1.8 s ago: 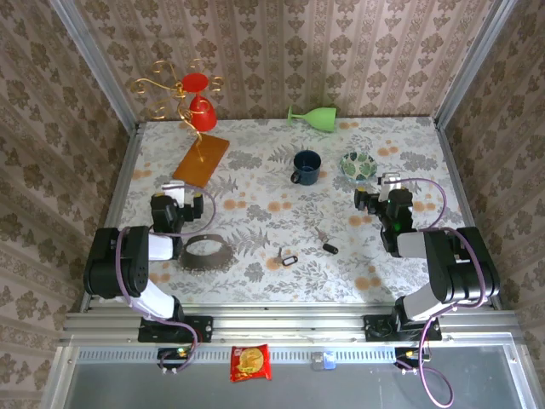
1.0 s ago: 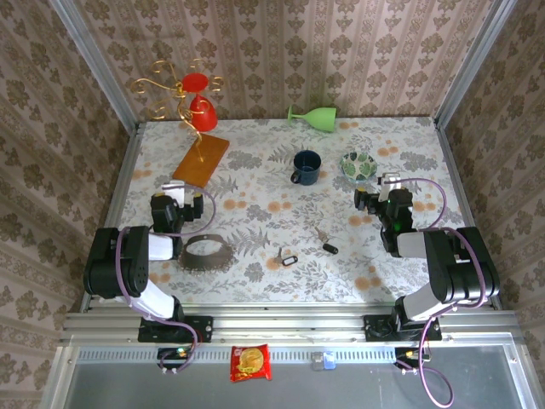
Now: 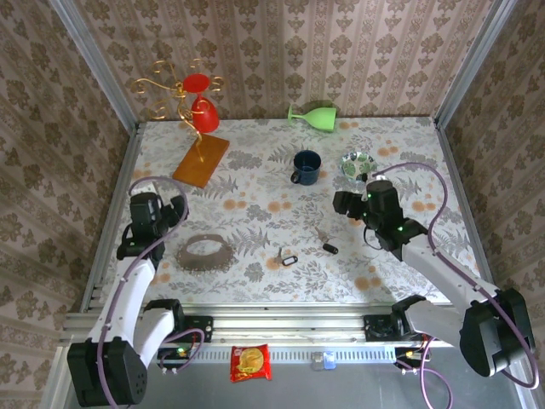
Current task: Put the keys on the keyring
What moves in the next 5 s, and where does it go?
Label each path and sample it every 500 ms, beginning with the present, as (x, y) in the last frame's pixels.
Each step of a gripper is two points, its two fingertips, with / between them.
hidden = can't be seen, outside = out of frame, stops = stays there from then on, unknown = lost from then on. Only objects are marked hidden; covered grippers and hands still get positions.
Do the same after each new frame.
metal keyring plate with small rings: (205, 253) (205, 253) (205, 253) (205, 253) (205, 253) (205, 253) (205, 253) (215, 233) (240, 239) (259, 248) (260, 257)
robot's left gripper: (150, 211)/(177, 200) (172, 246)/(187, 239) (175, 246)/(185, 242) (178, 249)/(185, 246) (179, 248)/(183, 246) (179, 247)/(182, 246) (181, 247)/(181, 247) (198, 212)/(198, 212) (241, 202)/(241, 202) (255, 221)/(255, 222) (260, 233)/(260, 233)
robot's right gripper: (340, 194)/(362, 197) (333, 207)/(353, 212) (335, 206)/(355, 211) (336, 206)/(356, 211) (336, 206)/(356, 211) (337, 206)/(357, 211) (338, 206)/(358, 211) (340, 200)/(361, 203) (325, 191)/(344, 182) (288, 224)/(293, 208) (268, 233)/(269, 223)

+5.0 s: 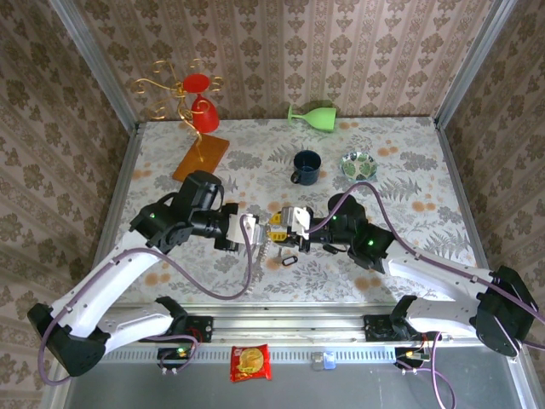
metal keyring plate with small rings: (260, 257) (261, 255) (263, 253) (265, 245) (268, 237) (266, 246) (263, 254) (262, 253) (267, 254) (267, 254) (269, 245)
robot's left gripper: (261, 233)/(260, 233) (262, 232)/(262, 233) (263, 230)/(263, 231) (243, 211)/(247, 225) (255, 219)/(256, 229) (258, 224)/(259, 232) (260, 230)/(260, 230) (262, 235)/(262, 235) (261, 236)/(261, 236) (261, 239)/(261, 239) (246, 214)/(249, 228)
robot's right gripper: (268, 233)/(269, 223) (266, 236)/(267, 227) (263, 231)/(263, 231) (269, 226)/(269, 225) (266, 228)/(266, 228) (263, 230)/(263, 229) (262, 232)/(262, 230) (269, 236)/(269, 227) (269, 242)/(270, 233) (265, 241)/(265, 238) (269, 231)/(269, 231)

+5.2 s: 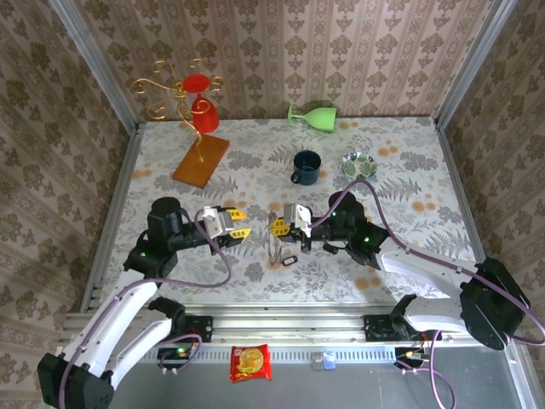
metal keyring plate with small rings: (274, 240) (264, 257) (265, 251) (266, 250) (267, 252) (268, 253) (268, 251) (266, 249) (254, 243) (238, 239) (221, 235)
robot's left gripper: (246, 217)/(250, 229) (259, 226)/(260, 235) (261, 231)/(261, 232) (263, 235)/(263, 235) (264, 239)/(264, 240) (264, 238)/(264, 239) (265, 238)/(265, 240) (261, 235)/(262, 236) (249, 229)/(249, 230) (228, 223)/(228, 224) (214, 223)/(214, 223)
robot's right gripper: (270, 230)/(270, 230) (267, 232)/(267, 231) (263, 232)/(263, 231) (271, 236)/(271, 229) (269, 241)/(270, 235) (268, 239)/(268, 238) (267, 239)/(267, 238) (280, 234)/(283, 223) (288, 242)/(297, 239) (276, 257)/(287, 255) (276, 265)/(285, 259)

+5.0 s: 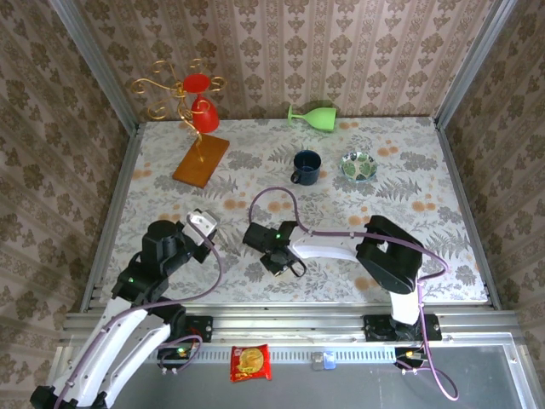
metal keyring plate with small rings: (221, 235) (222, 236) (240, 246) (247, 252) (250, 254) (253, 254) (254, 255) (253, 255) (254, 255) (257, 255) (260, 256)
key with black and white tag: hidden hidden hidden hidden hidden (289, 260) (288, 260) (288, 259) (287, 258) (282, 251) (277, 244)
robot's left gripper: (214, 223)/(214, 223) (215, 224)/(215, 224) (234, 233)/(234, 234) (246, 241)/(246, 242) (247, 242)/(247, 242) (247, 242)/(247, 242) (247, 242)/(247, 242) (247, 242)/(247, 242) (247, 242)/(247, 242) (249, 239)/(249, 240) (255, 241)/(255, 242)
robot's right gripper: (277, 266)/(285, 259) (283, 262)/(284, 262) (299, 254)/(299, 253) (299, 263)/(300, 262) (293, 261)/(297, 259) (294, 259)/(297, 258) (294, 259)/(297, 258) (293, 257)/(296, 256) (296, 257)/(296, 257) (288, 240)/(289, 240) (278, 235)/(278, 235)

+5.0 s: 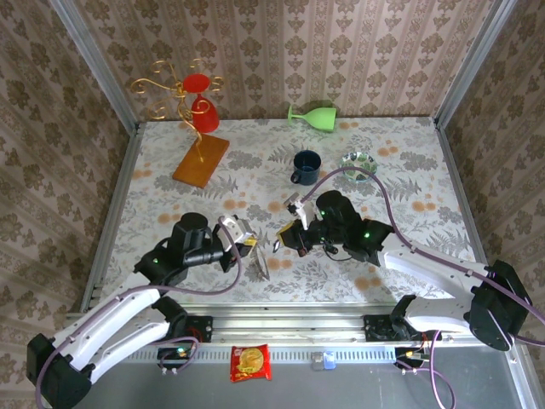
metal keyring plate with small rings: (260, 256) (263, 255) (265, 254) (267, 253) (269, 253) (269, 253) (270, 253) (270, 253) (272, 255) (274, 257) (275, 259)
robot's left gripper: (254, 241)/(255, 242) (259, 241)/(259, 241) (260, 241)/(260, 241) (260, 240)/(260, 240) (260, 239)/(261, 239) (266, 238)/(266, 239) (267, 238)/(268, 238) (268, 239)/(268, 239) (268, 241)/(268, 241) (272, 244)/(272, 244) (273, 244)/(273, 245)
robot's right gripper: (278, 235)/(278, 235) (266, 238)/(266, 238) (264, 237)/(264, 237) (266, 234)/(266, 234) (265, 235)/(269, 230) (281, 241)/(285, 228) (275, 245)/(277, 239) (275, 240)/(275, 240) (275, 242)/(276, 239) (275, 244)/(276, 236) (275, 244)/(275, 243)

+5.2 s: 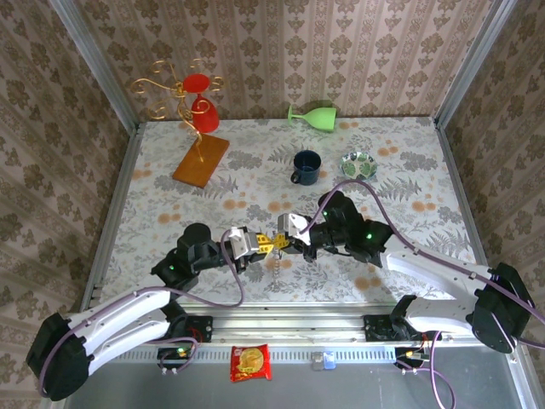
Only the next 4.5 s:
robot's right gripper: (275, 245)/(275, 244) (274, 247)/(274, 239) (280, 245)/(281, 240) (279, 242)/(279, 242) (281, 248)/(283, 237) (279, 244)/(279, 244) (280, 241)/(280, 241) (281, 250)/(281, 239) (287, 247)/(289, 238) (289, 244)/(290, 240)

